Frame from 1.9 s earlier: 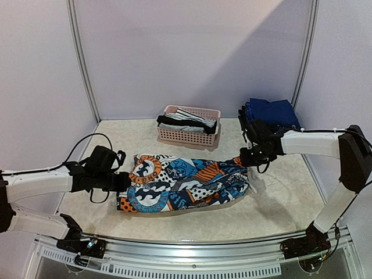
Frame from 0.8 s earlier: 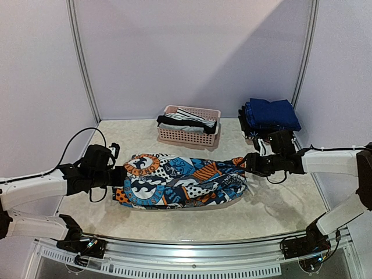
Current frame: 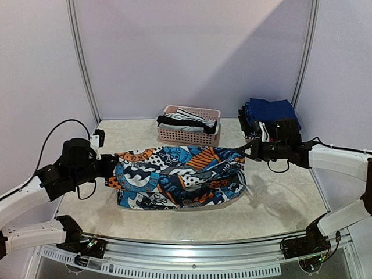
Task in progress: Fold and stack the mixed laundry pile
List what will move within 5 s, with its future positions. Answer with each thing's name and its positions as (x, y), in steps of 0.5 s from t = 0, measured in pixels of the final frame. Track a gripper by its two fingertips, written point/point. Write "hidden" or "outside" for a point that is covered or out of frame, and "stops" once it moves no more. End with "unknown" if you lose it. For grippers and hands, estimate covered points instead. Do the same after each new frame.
blue and orange patterned shorts: (177, 177) (183, 180) (188, 181) (188, 181) (189, 181) (189, 181) (188, 180) (183, 180) (177, 182) stops
robot's left gripper: (118, 160)/(118, 160) (114, 171)/(123, 171) (124, 184)/(134, 184) (130, 187)/(137, 186) (133, 186)/(136, 186) (134, 177)/(134, 177) (130, 174)/(131, 174) (122, 161)/(122, 161) (122, 164)/(122, 164) stops
robot's right gripper: (238, 151)/(239, 151) (241, 152)/(241, 152) (241, 157)/(242, 157) (242, 157)/(242, 157) (242, 157)/(242, 157) (242, 157)/(243, 157) (242, 157)/(243, 157) (245, 146)/(246, 147) (235, 165)/(241, 167) (230, 172)/(238, 175) (230, 170)/(231, 170)

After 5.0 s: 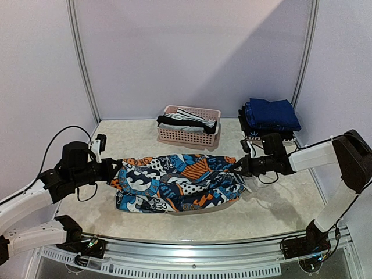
blue and orange patterned shorts: (177, 183) (179, 166) (178, 156) (177, 146) (170, 139) (190, 188) (200, 209) (200, 210) (200, 210) (199, 208) (193, 206)
robot's left gripper: (122, 164)/(122, 164) (111, 133)/(111, 133) (94, 120)/(94, 119) (83, 108)/(83, 108) (50, 92)/(50, 92) (113, 116)/(120, 113) (115, 140)/(136, 138) (142, 159)/(157, 158) (158, 164)/(158, 164) (154, 145)/(154, 145) (147, 124)/(147, 124)
robot's right gripper: (230, 170)/(231, 170) (237, 129)/(237, 129) (269, 110)/(269, 110) (274, 104)/(274, 104) (276, 110)/(276, 110) (262, 135)/(265, 136) (256, 146)/(272, 152) (242, 167)/(256, 170) (235, 174)/(245, 176) (235, 181)/(244, 182) (236, 185)/(245, 186)

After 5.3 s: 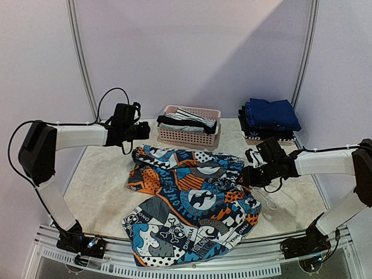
blue and orange patterned shorts: (189, 205) (189, 205) (189, 205) (189, 205) (189, 205) (189, 205) (190, 205) (190, 202) (189, 197) stops
robot's left gripper: (138, 130)/(149, 129) (136, 143)/(155, 147) (147, 175)/(164, 190) (154, 208)/(166, 229) (156, 234)/(163, 256) (162, 251)/(166, 272) (168, 258)/(170, 269) (169, 250)/(169, 250) (162, 237)/(162, 237) stops
robot's right gripper: (236, 182)/(245, 183) (236, 175)/(246, 176) (237, 175)/(248, 176) (241, 173)/(252, 175) (245, 174)/(256, 175) (250, 181)/(262, 183) (252, 182)/(264, 183) (253, 184)/(267, 186) (249, 194)/(265, 198) (249, 211)/(265, 215) (244, 211)/(256, 215)

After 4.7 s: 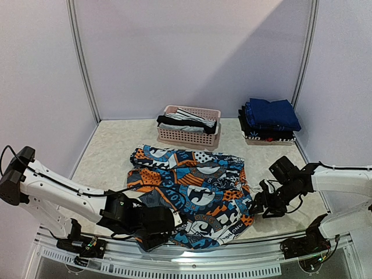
blue and orange patterned shorts: (189, 197) (189, 197) (189, 196) (189, 190) (189, 183) (194, 184) (203, 195) (203, 196) (204, 196) (212, 188) (208, 179)
robot's left gripper: (164, 236)/(164, 236) (164, 237)/(164, 237) (164, 237)/(164, 237) (159, 226)/(159, 226) (154, 197)/(154, 197) (153, 206)/(156, 210) (146, 228)/(158, 249) (158, 247)/(165, 262) (170, 252)/(170, 252) (165, 228)/(165, 228) (157, 199)/(157, 199)
robot's right gripper: (249, 213)/(263, 217) (244, 211)/(256, 215) (251, 213)/(253, 213) (257, 205)/(257, 205) (254, 185)/(255, 185) (264, 181)/(265, 181) (272, 185)/(272, 185) (272, 185)/(273, 185) (272, 185)/(273, 185) (277, 178)/(278, 178) (274, 165)/(275, 165)

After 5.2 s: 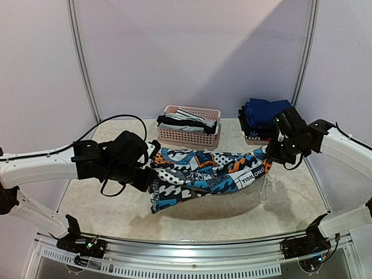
blue and orange patterned shorts: (205, 174) (205, 171) (205, 170) (203, 169) (202, 169) (202, 169) (202, 169) (201, 168) (202, 166) (205, 171) (207, 175)
robot's left gripper: (154, 179)/(154, 179) (154, 163)/(154, 163) (155, 162)/(155, 162) (144, 157)/(148, 158) (139, 147)/(153, 150) (167, 163)/(178, 169) (174, 171)/(183, 176) (171, 170)/(181, 175) (167, 172)/(176, 176) (160, 180)/(168, 184) (153, 174)/(165, 180)
robot's right gripper: (270, 157)/(270, 157) (265, 152)/(265, 153) (260, 148)/(268, 151) (264, 136)/(282, 144) (247, 141)/(265, 145) (231, 163)/(242, 165) (230, 170)/(242, 171) (227, 163)/(240, 164) (229, 165)/(242, 167) (232, 173)/(245, 175) (236, 173)/(250, 175)

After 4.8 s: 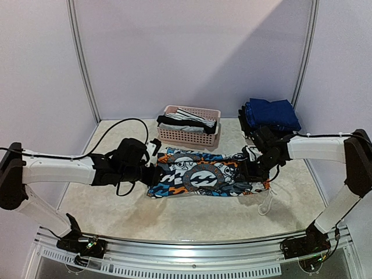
robot's left gripper: (154, 169)/(166, 175) (146, 185)/(160, 191) (150, 192)/(156, 195) (152, 188)/(152, 188) (144, 182)/(146, 182) (143, 173)/(152, 176) (185, 163)/(192, 167) (215, 177)/(220, 181) (211, 189)/(215, 193) (199, 194)/(203, 198) (203, 183)/(208, 189)
robot's right gripper: (234, 179)/(248, 181) (240, 181)/(254, 182) (229, 187)/(240, 188) (230, 193)/(241, 193) (233, 194)/(244, 194) (232, 181)/(244, 181) (243, 158)/(253, 161) (239, 159)/(247, 161) (236, 162)/(243, 165) (235, 163)/(242, 166) (242, 148)/(254, 152)

